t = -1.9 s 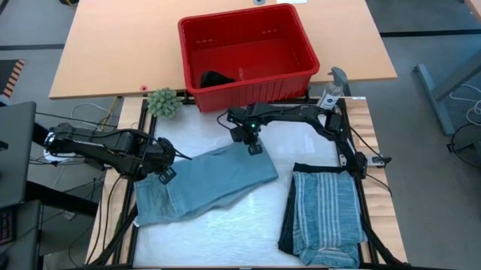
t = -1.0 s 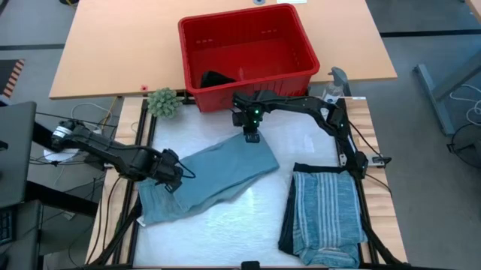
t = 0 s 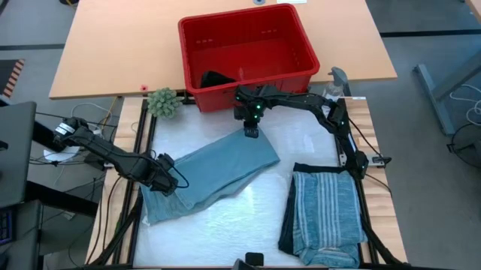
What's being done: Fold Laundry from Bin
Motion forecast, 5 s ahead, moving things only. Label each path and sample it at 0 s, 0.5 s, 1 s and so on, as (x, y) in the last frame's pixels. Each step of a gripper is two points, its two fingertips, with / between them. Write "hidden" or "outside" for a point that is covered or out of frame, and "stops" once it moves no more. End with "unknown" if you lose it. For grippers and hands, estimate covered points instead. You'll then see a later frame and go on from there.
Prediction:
robot's left gripper: (162, 174)/(164, 176) (169, 159)/(177, 165) (193, 161)/(200, 165) (194, 170)/(200, 172) (191, 173)/(197, 176) (190, 178)/(196, 183) (188, 176)/(195, 181) (194, 169)/(201, 173) stops
robot's right gripper: (246, 129)/(246, 127) (247, 124)/(248, 118) (243, 128)/(245, 125) (252, 138)/(254, 137) (250, 138)/(250, 137) (263, 140)/(264, 139) (262, 169)/(262, 168) (268, 157)/(270, 155) (274, 155)/(285, 148) (265, 160)/(275, 155) (267, 164)/(270, 163)

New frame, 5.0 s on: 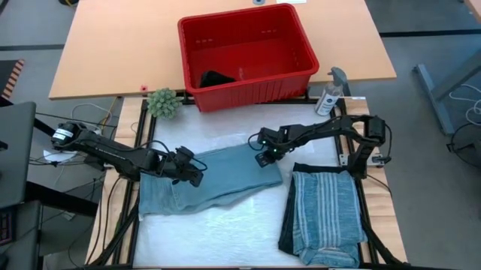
light blue jeans: (208, 181) (212, 178) (232, 162) (235, 160) (234, 157) (232, 156) (233, 157) (233, 157) (236, 156) (237, 156) (233, 157)
robot's left gripper: (195, 166)/(202, 171) (209, 169)/(214, 172) (224, 174)/(225, 175) (235, 174)/(235, 174) (246, 164)/(246, 164) (242, 165)/(243, 165) (240, 159)/(241, 159) (239, 152)/(239, 152) (244, 150)/(244, 150) (256, 139)/(256, 139) (243, 149)/(243, 149)
robot's right gripper: (267, 164)/(270, 163) (271, 155)/(272, 154) (284, 139)/(285, 138) (277, 140)/(278, 139) (264, 130)/(264, 130) (265, 132)/(266, 132) (269, 131)/(269, 130) (268, 133)/(269, 132) (266, 138)/(267, 138) (267, 136)/(267, 135) (268, 133)/(268, 133)

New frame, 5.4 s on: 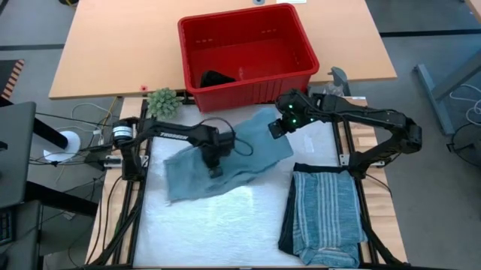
light blue jeans: (229, 157) (236, 154) (239, 152) (239, 154) (240, 155) (242, 154) (244, 152) (247, 151) (244, 155) (238, 160) (235, 162)
robot's left gripper: (214, 166)/(214, 167) (205, 159)/(206, 159) (225, 151)/(225, 151) (209, 166)/(209, 166) (219, 156)/(219, 156) (220, 165)/(220, 165) (198, 170)/(198, 170) (209, 180)/(209, 180) (217, 179)/(217, 179) (220, 175)/(220, 175) (226, 176)/(226, 176)
robot's right gripper: (271, 130)/(272, 130) (279, 126)/(279, 125) (278, 128)/(278, 127) (278, 127)/(279, 127) (282, 124)/(283, 124) (278, 125)/(279, 125) (275, 121)/(276, 121) (274, 121)/(275, 121) (247, 129)/(247, 129) (224, 149)/(225, 149) (224, 159)/(225, 159)

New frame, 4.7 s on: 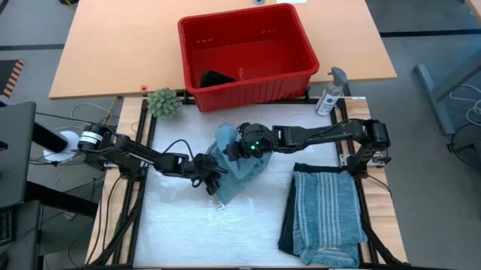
robot's left gripper: (221, 176)/(221, 176) (227, 183)/(227, 183) (196, 179)/(196, 179) (194, 155)/(194, 155) (194, 151)/(194, 151) (217, 150)/(217, 150) (220, 165)/(220, 165) (192, 190)/(192, 192) (200, 178)/(200, 189) (208, 178)/(207, 189) (210, 178)/(207, 186)
robot's right gripper: (224, 152)/(225, 152) (224, 163)/(224, 163) (223, 165)/(224, 164) (223, 171)/(224, 170) (219, 183)/(223, 176) (244, 154)/(248, 149) (255, 153)/(256, 152) (253, 160)/(255, 157) (251, 163)/(257, 155) (252, 164)/(258, 156) (252, 168)/(258, 160)

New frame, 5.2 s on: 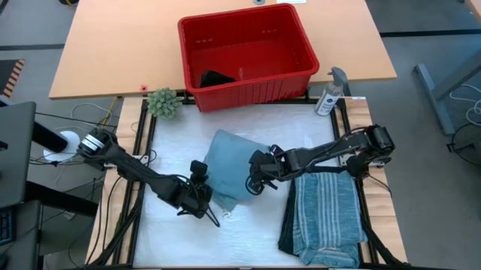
robot's left gripper: (208, 178)/(208, 181) (204, 171)/(204, 171) (200, 174)/(200, 174) (200, 174)/(200, 175) (195, 168)/(195, 170) (190, 176)/(189, 180) (193, 156)/(196, 163) (204, 166)/(205, 170) (211, 178)/(212, 179) (217, 182)/(217, 183) (218, 183)/(219, 184)
robot's right gripper: (253, 171)/(258, 164) (253, 172)/(257, 166) (248, 153)/(253, 148) (242, 155)/(248, 150) (247, 165)/(252, 161) (247, 166)/(251, 162) (247, 167)/(251, 162) (245, 168)/(250, 163) (243, 164)/(247, 160) (223, 140)/(226, 136) (218, 149)/(221, 146)

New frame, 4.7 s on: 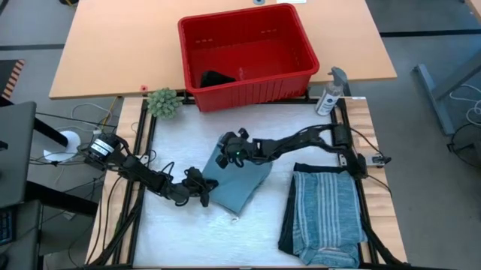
robot's left gripper: (218, 183)/(219, 184) (218, 183)/(218, 184) (218, 181)/(218, 182) (223, 177)/(224, 177) (235, 188)/(235, 190) (239, 207)/(239, 207) (236, 211)/(236, 211) (234, 217)/(234, 217) stops
robot's right gripper: (218, 143)/(221, 139) (218, 134)/(221, 131) (257, 154)/(260, 151) (258, 160)/(261, 158) (254, 158)/(257, 156) (254, 158)/(257, 155) (257, 148)/(260, 143) (262, 157)/(265, 149) (253, 159)/(257, 150) (257, 160)/(261, 150) (254, 169)/(257, 162)

